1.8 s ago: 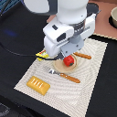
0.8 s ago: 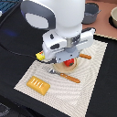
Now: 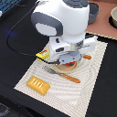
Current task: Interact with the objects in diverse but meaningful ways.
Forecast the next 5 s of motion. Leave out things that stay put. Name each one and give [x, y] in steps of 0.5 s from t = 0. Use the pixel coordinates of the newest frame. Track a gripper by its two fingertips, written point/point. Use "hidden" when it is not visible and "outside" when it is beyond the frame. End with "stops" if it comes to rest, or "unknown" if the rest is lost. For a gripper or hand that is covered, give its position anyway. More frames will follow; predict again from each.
red tomato: [70, 61] [73, 61] [79, 49] [85, 38] [91, 27] [81, 37] [78, 39] stops
gripper: [67, 58]/[73, 57] [69, 58]/[74, 56] [71, 57]/[76, 56] [83, 38]/[88, 36] [86, 26]/[90, 24] [77, 35]/[81, 33] [75, 37]/[79, 35] [81, 22]/[85, 20] [80, 11]/[83, 8] [79, 11]/[79, 8] [76, 15]/[75, 12]

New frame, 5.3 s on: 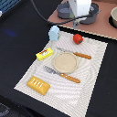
yellow butter box: [44, 54] [44, 54] [44, 54] [44, 54] [44, 54] [44, 54] [44, 54] [45, 55] [44, 55] [36, 45] [26, 43]
gripper: [73, 19]/[72, 16] [65, 27]/[63, 23] [55, 33]/[54, 29] [47, 40]/[46, 36] [47, 42]/[45, 38] [47, 43]/[44, 40] [43, 51]/[41, 47] [42, 56]/[40, 52] [42, 55]/[39, 52] [36, 44]/[32, 41] [26, 41]/[22, 38]

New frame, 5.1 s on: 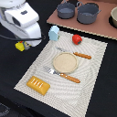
yellow butter box: [24, 44] [15, 52] [12, 62] [13, 67] [14, 69] [14, 69] [14, 69] [14, 69] [14, 69] [14, 69] hidden
gripper: [24, 42]/[19, 39] [13, 50]/[9, 47] [8, 59]/[4, 55] [8, 66]/[5, 62] [9, 69]/[6, 65] [7, 71]/[5, 67] [3, 64]/outside [7, 58]/[4, 54] [9, 59]/[8, 54] [13, 62]/[15, 57] [20, 72]/[23, 66]

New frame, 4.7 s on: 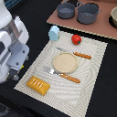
golden bread loaf: [38, 85] [38, 85] [38, 85] [38, 85] [38, 85] [38, 85] [38, 85] [40, 85] [42, 85] [52, 76] [65, 63]
gripper: [16, 66]/[19, 60] [22, 75]/[25, 69] [26, 77]/[31, 72] [28, 77]/[34, 72] [30, 79]/[35, 74] [33, 79]/[38, 75] [35, 82]/[40, 77] [34, 85]/[39, 80] [33, 86]/[38, 81] [48, 74]/[52, 70] [65, 56]/[68, 51]

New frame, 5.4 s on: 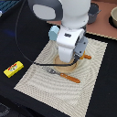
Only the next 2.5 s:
golden bread loaf: [74, 53] [73, 54] [71, 55] [69, 58] [67, 61] [66, 61]
gripper: [72, 52]/[74, 47] [71, 53]/[73, 49] [70, 54]/[72, 49] [68, 56]/[70, 51] [65, 58]/[67, 54] [66, 57]/[69, 53]

